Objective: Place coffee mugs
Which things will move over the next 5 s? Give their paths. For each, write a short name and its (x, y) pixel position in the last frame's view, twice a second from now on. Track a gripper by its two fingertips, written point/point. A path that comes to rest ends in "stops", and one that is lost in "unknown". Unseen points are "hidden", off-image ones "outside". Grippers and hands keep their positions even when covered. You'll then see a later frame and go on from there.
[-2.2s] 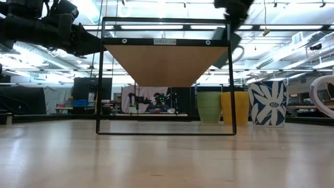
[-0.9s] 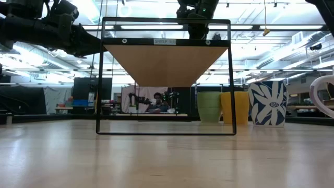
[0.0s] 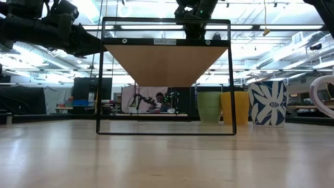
robot's right gripper: (184, 51)/(185, 52) (180, 50)/(181, 51) (177, 47)/(178, 48) (180, 38)/(181, 39) (204, 50)/(204, 50) (204, 66)/(204, 66) (199, 69)/(199, 69) (204, 71)/(205, 70) (225, 71)/(224, 71) (245, 71)/(243, 71) (270, 64)/(263, 66)

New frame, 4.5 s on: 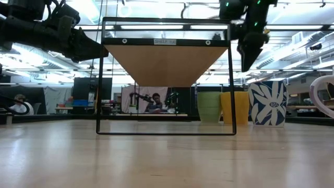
blue and white floral mug: (268, 103) (268, 103) (269, 103) (273, 102) (254, 74) (218, 47) (192, 48) (183, 53) stops
robot's right gripper: (245, 71)/(243, 71) (270, 64)/(263, 66) (292, 85)/(283, 85) (285, 94)/(284, 94) (263, 64)/(262, 65) (224, 36)/(224, 36) (193, 44)/(192, 44) (187, 48)/(187, 48) (188, 49)/(188, 49) (186, 47)/(185, 48) (183, 46)/(183, 47)

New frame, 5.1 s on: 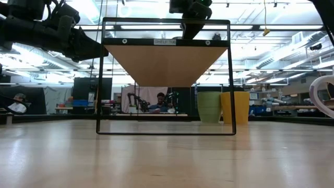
robot's right gripper: (183, 46)/(183, 47) (182, 44)/(181, 45) (183, 38)/(181, 38) (196, 22)/(195, 23) (224, 43)/(223, 43) (246, 77)/(242, 76) (250, 88)/(244, 87) (247, 94)/(240, 92) (247, 88)/(241, 86) (252, 90)/(245, 88) (254, 95)/(247, 94)

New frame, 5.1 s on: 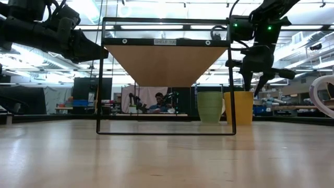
yellow mug: (239, 108) (234, 101) (239, 98) (247, 102) (249, 105) (248, 107) (248, 107) (248, 107) (250, 100) (243, 75) (225, 46)
robot's right gripper: (254, 96)/(248, 94) (247, 90)/(247, 90) (246, 78)/(246, 78) (247, 87)/(247, 87) (245, 85)/(244, 86) (246, 86)/(245, 86) (245, 77)/(244, 79) (248, 96)/(246, 96) (252, 98)/(251, 98) (244, 61)/(244, 61) (225, 27)/(225, 28)

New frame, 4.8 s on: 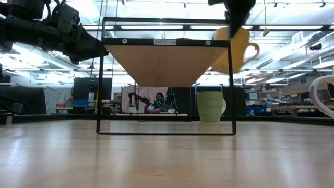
yellow mug: (231, 50) (214, 39) (198, 29) (181, 19) (182, 21) (183, 24) (181, 26) (178, 28) stops
robot's left gripper: (109, 52)/(109, 47) (108, 53)/(109, 48) (108, 53)/(109, 48) (111, 32)/(110, 24) (129, 14)/(127, 4) (142, 20)/(141, 11) (144, 17)/(142, 8) (142, 19)/(140, 9) (148, 35)/(146, 27) (154, 43)/(153, 37) (155, 44)/(155, 37)
robot's right gripper: (231, 37)/(231, 37) (216, 18)/(216, 19) (206, 14)/(205, 15) (201, 18)/(199, 18) (200, 19)/(199, 19) (207, 26)/(203, 26) (199, 29)/(191, 27) (210, 27)/(204, 26) (214, 36)/(211, 36) (209, 37)/(206, 39) (205, 27)/(197, 37)

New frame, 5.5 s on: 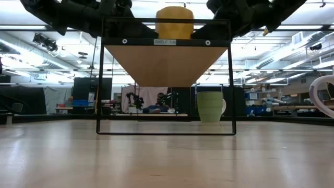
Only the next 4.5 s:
yellow mug: (175, 27) (169, 30) (166, 32) (167, 32) (167, 32) (168, 32) (168, 32) (157, 37) (148, 41) (145, 42)
robot's left gripper: (157, 42)/(157, 35) (156, 34)/(154, 26) (153, 29)/(150, 20) (135, 30)/(136, 24) (139, 45)/(141, 40) (146, 36)/(147, 30) (146, 36)/(147, 33) (139, 37)/(140, 35) (128, 43)/(128, 42) (127, 48)/(127, 47)
robot's right gripper: (191, 38)/(186, 46) (189, 46)/(187, 50) (194, 44)/(192, 49) (197, 44)/(194, 48) (197, 40)/(193, 45) (197, 38)/(193, 43) (196, 35)/(192, 41) (195, 31)/(190, 38) stops

